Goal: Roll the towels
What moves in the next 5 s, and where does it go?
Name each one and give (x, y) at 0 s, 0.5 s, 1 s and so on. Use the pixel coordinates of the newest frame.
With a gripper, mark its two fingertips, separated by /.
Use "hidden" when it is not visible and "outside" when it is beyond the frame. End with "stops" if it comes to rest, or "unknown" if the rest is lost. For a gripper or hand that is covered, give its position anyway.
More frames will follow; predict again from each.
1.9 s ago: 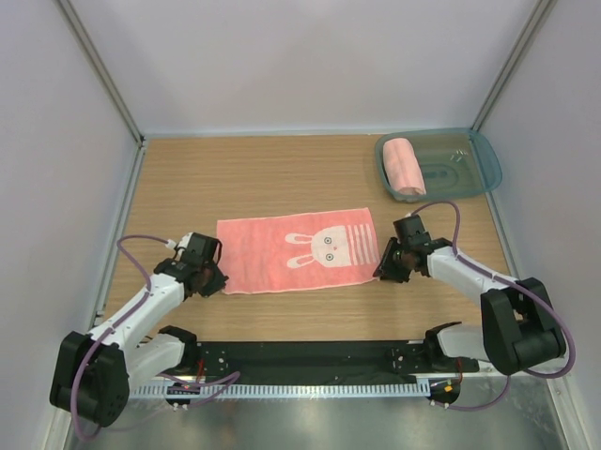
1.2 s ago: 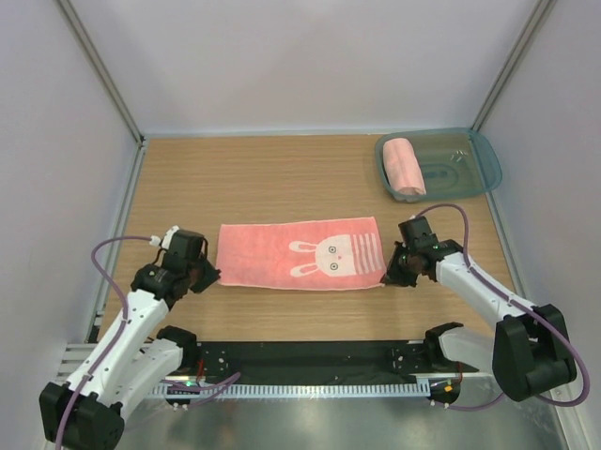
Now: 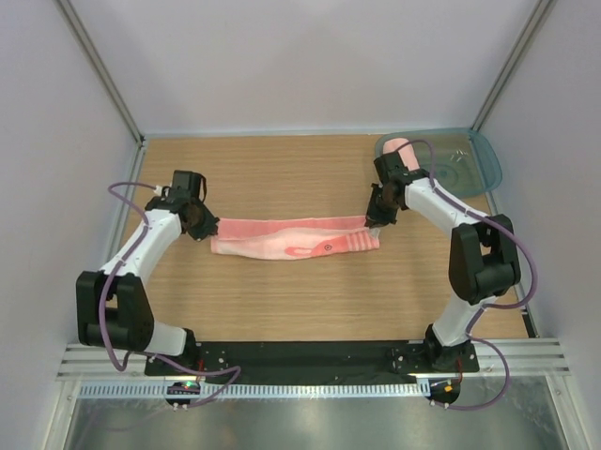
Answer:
robot's left gripper: (215, 232)/(215, 232) (217, 226)/(221, 223) (196, 228)/(219, 211) (211, 257)/(228, 242) (221, 244)/(221, 244) (213, 248)/(214, 246) (214, 247)/(214, 247) (213, 248)/(213, 248) (213, 248)/(213, 248) (210, 248)/(211, 248) (208, 246)/(209, 246)
robot's right gripper: (368, 226)/(369, 226) (364, 217)/(371, 220) (370, 201)/(391, 209) (355, 233)/(358, 235) (360, 244)/(362, 244) (348, 238)/(352, 239) (247, 253)/(247, 253) (240, 255)/(240, 255) (266, 255)/(266, 255) (289, 257)/(289, 257) (315, 252)/(315, 252)

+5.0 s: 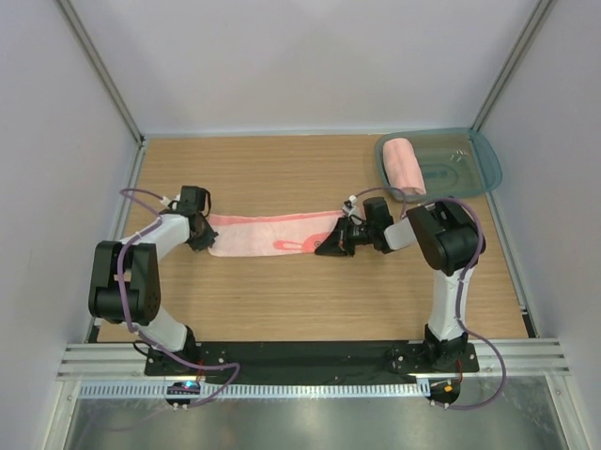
pink bunny towel: (285, 233) (280, 232) (280, 232) (280, 232) (280, 232) (288, 234) (293, 235) (277, 233) (267, 233) (263, 234) (262, 235)
robot's left gripper: (208, 246)/(208, 245) (204, 245)/(204, 245) (196, 250)/(213, 240) (180, 222)/(206, 206) (168, 235)/(198, 222) stops
robot's right gripper: (317, 252)/(317, 252) (345, 246)/(345, 247) (359, 234)/(376, 243) (358, 240)/(372, 249) (356, 232)/(362, 236) (369, 237)/(369, 237) (370, 227)/(371, 227) (304, 211)/(304, 211) (258, 208)/(258, 208) (237, 220)/(237, 220) (222, 246)/(242, 243)

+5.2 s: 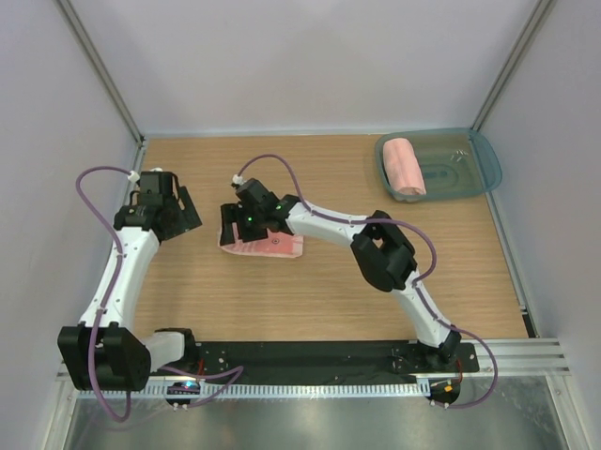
pink bunny towel: (262, 235) (262, 236) (273, 243) (284, 250) (286, 251) (286, 251) (286, 251) (285, 249) (282, 246) (276, 245) (276, 245)
robot's left gripper: (165, 236)/(194, 224) (188, 238)/(212, 228) (243, 241)/(266, 235) (255, 240)/(272, 237) (264, 238)/(265, 237) (248, 236)/(264, 234) (259, 234)/(265, 233) (266, 262)/(269, 261) (264, 256)/(266, 255) (243, 252)/(263, 246) (235, 252)/(254, 246)
robot's right gripper: (222, 243)/(244, 240) (279, 237)/(282, 238) (302, 255)/(305, 256) (310, 263)/(313, 264) (311, 264)/(313, 264) (309, 263)/(314, 263) (305, 254)/(307, 254) (316, 274)/(316, 274) (317, 275)/(318, 275) (318, 280)/(319, 280) (294, 253)/(294, 253)

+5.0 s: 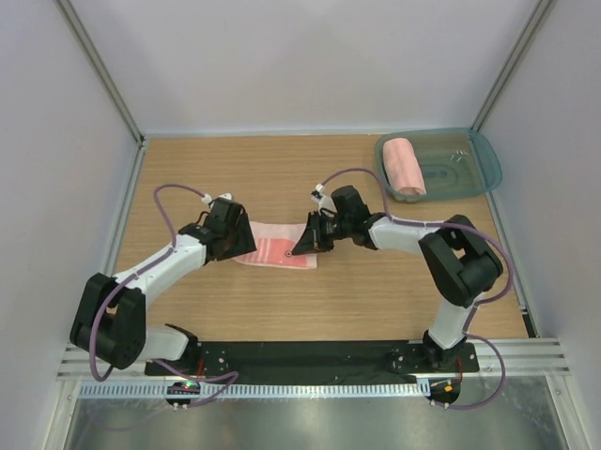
robot's left gripper: (234, 253)/(253, 247) (231, 260)/(249, 254) (230, 259)/(249, 253) (229, 234)/(251, 229) (239, 240)/(262, 237) (243, 243)/(265, 242) (264, 233)/(288, 237) (299, 251)/(319, 259) (312, 258)/(329, 269) (310, 262)/(325, 271) (312, 266)/(313, 267)
robot's right gripper: (293, 253)/(294, 253) (301, 265)/(301, 265) (302, 265)/(302, 265) (300, 235)/(308, 237) (306, 232)/(307, 233) (309, 237)/(310, 237) (319, 198)/(330, 202) (371, 219)/(386, 223) (380, 228)/(396, 232) stops

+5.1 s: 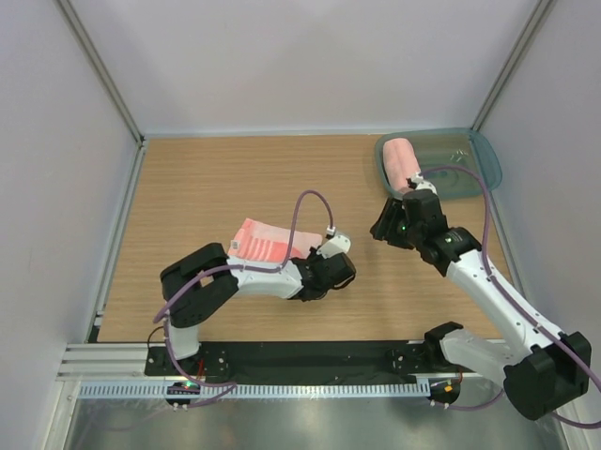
pink bunny towel: (275, 247) (272, 253) (273, 257) (276, 259) (282, 262) (285, 265) (275, 263) (264, 260) (260, 260) (256, 260) (254, 259)
robot's left gripper: (311, 267)/(311, 268) (306, 273)/(306, 273) (305, 275)/(305, 275) (306, 273)/(307, 273) (313, 281)/(314, 281) (317, 285)/(317, 285) (295, 282)/(295, 281) (281, 282)/(281, 282) (282, 280)/(282, 280) (278, 280)/(278, 280) (270, 283)/(272, 281)
robot's right gripper: (372, 230)/(388, 235) (330, 258)/(346, 265) (312, 254)/(327, 261) (312, 260)/(313, 260) (321, 246)/(329, 248) (342, 222)/(352, 223) (337, 231)/(344, 232) (311, 254)/(315, 254) (289, 269)/(292, 269) (283, 267)/(285, 268) (281, 266)/(282, 267)

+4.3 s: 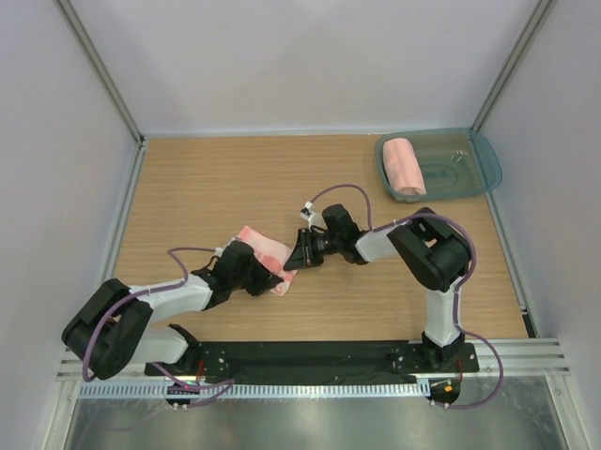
pink bunny towel: (257, 261) (255, 260) (252, 259) (251, 258) (251, 258) (251, 258) (251, 258) (254, 259) (261, 261) (291, 272) (289, 273)
robot's left gripper: (280, 280)/(280, 280) (272, 280)/(273, 280) (270, 285)/(274, 282) (257, 297)/(260, 295) (272, 281)/(279, 282) (275, 279)/(283, 282) (270, 280)/(282, 284) (271, 280)/(276, 281) (285, 282)/(288, 283) (309, 295)/(311, 296) (309, 292)/(311, 291)
robot's right gripper: (285, 269)/(286, 269) (282, 267)/(283, 267) (281, 266)/(282, 266) (280, 264)/(281, 264) (280, 263)/(281, 264) (280, 263)/(281, 263) (280, 263)/(281, 263) (280, 262)/(281, 262) (305, 247)/(306, 247) (333, 229)/(338, 230) (336, 238)/(345, 240)

